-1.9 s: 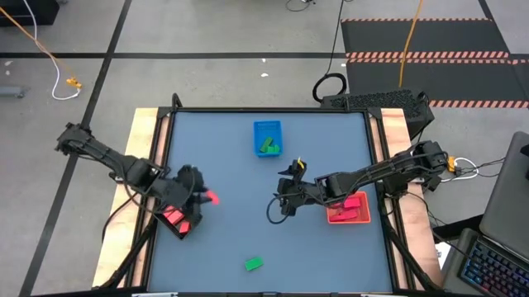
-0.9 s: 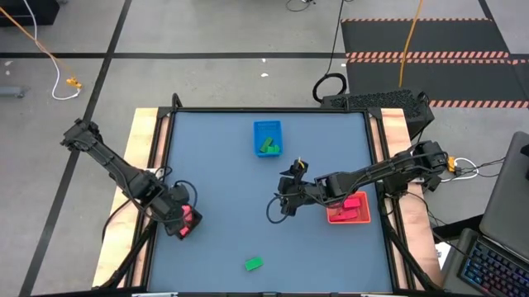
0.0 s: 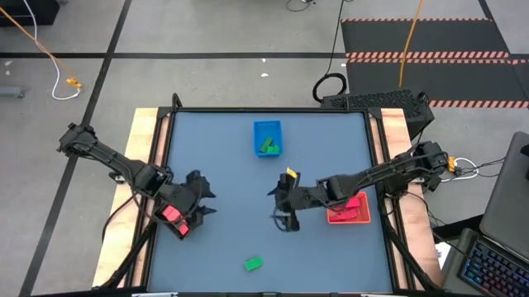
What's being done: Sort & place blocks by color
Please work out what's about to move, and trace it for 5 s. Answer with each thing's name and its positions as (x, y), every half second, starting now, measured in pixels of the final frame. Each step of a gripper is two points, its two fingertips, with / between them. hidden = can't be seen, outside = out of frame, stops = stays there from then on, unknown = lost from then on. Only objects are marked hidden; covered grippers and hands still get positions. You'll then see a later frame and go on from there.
green block: (254, 263) (254, 263) (254, 263) (254, 263) (253, 262) (253, 261) (254, 261) (259, 250) (262, 221) hidden (269, 135)
robot's left gripper: (214, 197)/(216, 211) (225, 185)/(227, 199) (240, 187)/(244, 201) (245, 199)/(248, 213) stops
robot's right gripper: (270, 214)/(269, 193) (268, 241)/(264, 219) (256, 268)/(250, 247) (254, 276)/(248, 256) (253, 269)/(249, 252) (253, 264)/(251, 257) (253, 264)/(251, 257) (259, 255)/(258, 248) (265, 215)/(264, 208) (269, 171)/(269, 165) (267, 144)/(268, 138)

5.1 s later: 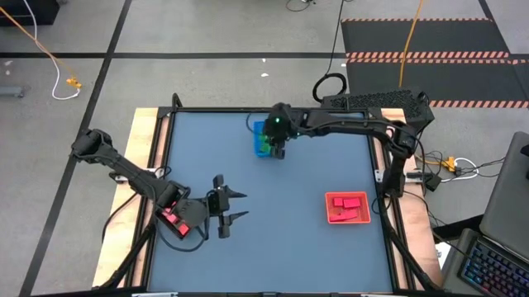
robot's left gripper: (247, 197)/(249, 212) (248, 180)/(251, 195) (243, 162)/(246, 177) (250, 149)/(252, 163) (255, 161)/(254, 175) (250, 159)/(250, 163) (220, 162)/(220, 162) (207, 167)/(207, 167) (206, 172)/(206, 172) stops
robot's right gripper: (266, 141)/(267, 135) (268, 138)/(270, 131) (269, 143)/(275, 127) (274, 162)/(276, 146) (271, 181)/(271, 163) (277, 184)/(277, 172) (306, 173)/(306, 173) (330, 172)/(330, 172) (333, 174)/(333, 174) stops

